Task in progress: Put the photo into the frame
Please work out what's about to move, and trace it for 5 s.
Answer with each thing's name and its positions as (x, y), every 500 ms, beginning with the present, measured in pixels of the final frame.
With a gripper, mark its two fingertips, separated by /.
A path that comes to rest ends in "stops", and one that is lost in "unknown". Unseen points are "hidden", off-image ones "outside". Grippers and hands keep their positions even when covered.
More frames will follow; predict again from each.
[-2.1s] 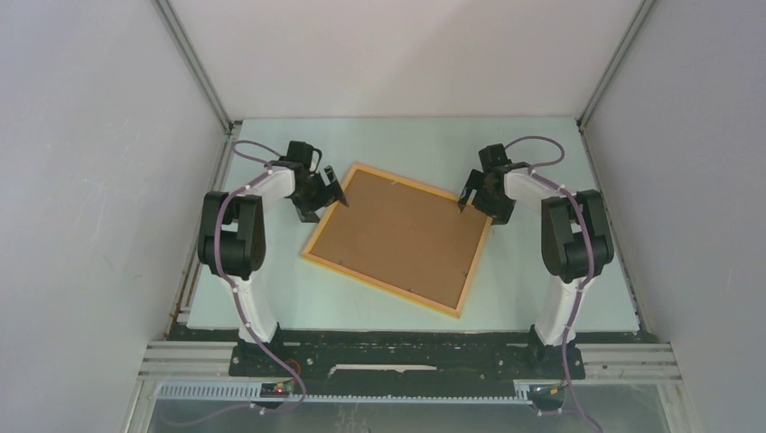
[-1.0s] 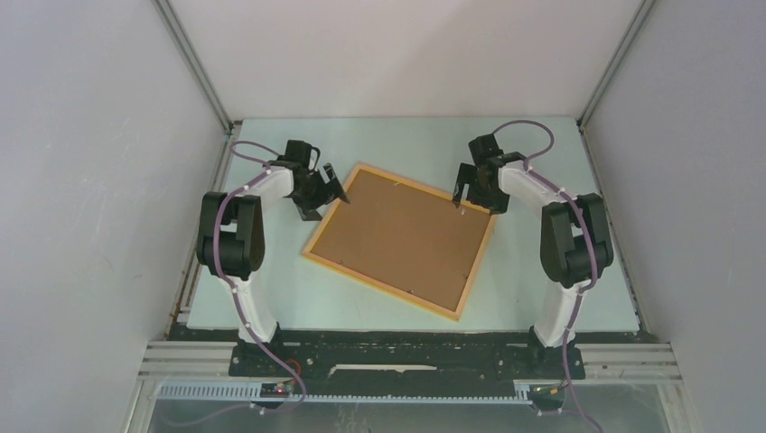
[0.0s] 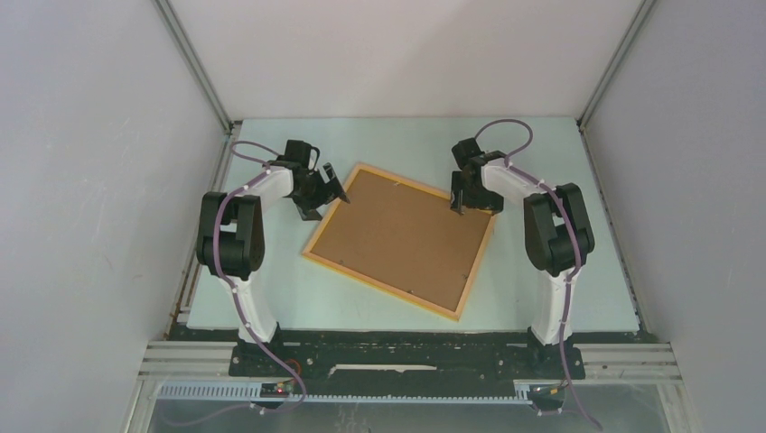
yellow picture frame with photo: (403, 237) (403, 237) (403, 237) (403, 237) (403, 237) (407, 235) (404, 224) (402, 219) (410, 195) (419, 197) (422, 206)
robot's left gripper: (325, 217)/(348, 202) (325, 217)/(348, 202) (325, 217)/(348, 201) (316, 216)/(341, 199) (330, 286)/(353, 263) (335, 247)/(360, 228) (332, 218)/(357, 203) (336, 220)/(360, 203) (335, 219)/(359, 203) (335, 220)/(361, 211) (352, 181)/(379, 173)
robot's right gripper: (464, 211)/(494, 213) (471, 212)/(488, 213) (471, 211)/(494, 210) (470, 207)/(499, 206) (464, 202)/(491, 206) (469, 226)/(496, 233) (467, 231)/(492, 235) (478, 229)/(487, 230) (475, 229)/(475, 229) (473, 246)/(473, 246) (474, 257)/(474, 257)

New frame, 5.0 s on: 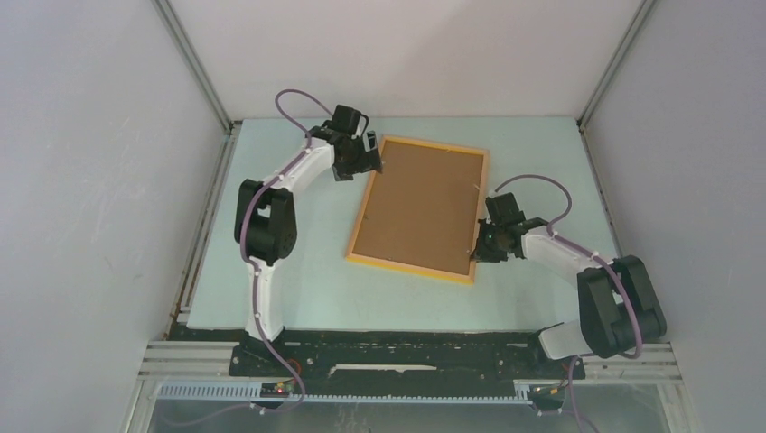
yellow picture frame with photo: (423, 207) (423, 212) (423, 212) (423, 212) (423, 211) (422, 209) (419, 205) (416, 192) (416, 167) (435, 162) (437, 173)
robot's left gripper: (353, 179)/(380, 171) (360, 204)/(392, 206) (389, 250)/(415, 272) (396, 261)/(419, 288) (402, 265)/(421, 296) (405, 260)/(422, 290) (417, 254)/(424, 266) (423, 254)/(423, 255) (408, 219)/(409, 220) (404, 213)/(405, 214) (398, 214)/(399, 213)
robot's right gripper: (475, 258)/(475, 258) (480, 259)/(480, 259) (468, 258)/(484, 263) (465, 272)/(478, 274) (471, 277)/(471, 277) (470, 270)/(470, 270) (469, 266)/(469, 266) (458, 245)/(478, 252) (494, 200)/(516, 211) (498, 212)/(520, 223) (496, 215)/(518, 226)

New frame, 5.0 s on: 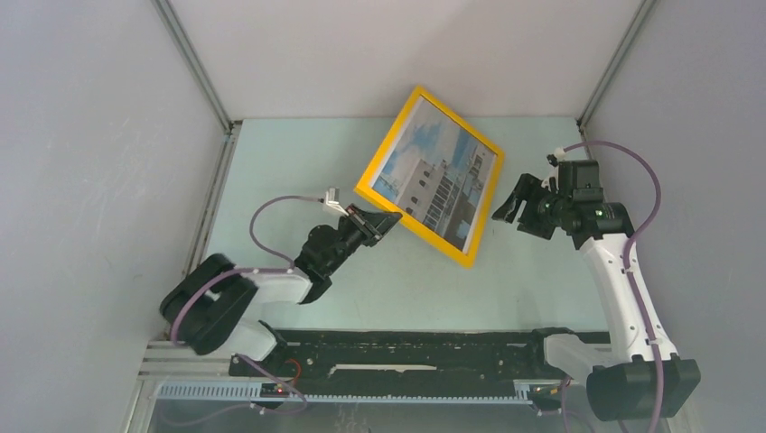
yellow picture frame with photo: (437, 173) (455, 189) (456, 201) (456, 203) (459, 202) (468, 198) (469, 197) (469, 196) (471, 202) (492, 225) (510, 234)
robot's left gripper: (399, 214)/(400, 214) (423, 239)/(423, 238) (415, 256)/(415, 255) (392, 269)/(397, 259) (386, 253)/(392, 242) (387, 229)/(395, 220) (371, 239)/(389, 224) (383, 249)/(401, 234) (379, 229)/(397, 212) (397, 209)/(416, 195) (429, 203)/(449, 190)
robot's right gripper: (496, 215)/(518, 226) (495, 217)/(517, 228) (483, 230)/(509, 241) (445, 264)/(471, 261) (449, 270)/(463, 264) (442, 293)/(445, 293) (472, 230)/(497, 243) (491, 236)/(510, 249) (498, 255)/(498, 255) (485, 286)/(485, 286) (462, 308)/(462, 308)

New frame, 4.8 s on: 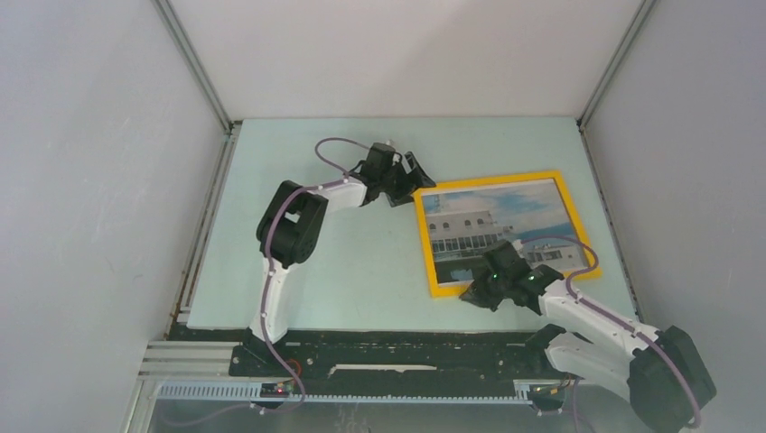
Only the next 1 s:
yellow picture frame with photo: (502, 233) (526, 234) (527, 234)
robot's left gripper: (417, 199)/(436, 186) (408, 210)/(432, 199) (307, 144)/(335, 146)
robot's right gripper: (464, 297)/(464, 297) (466, 287)/(481, 297) (500, 198)/(531, 199)

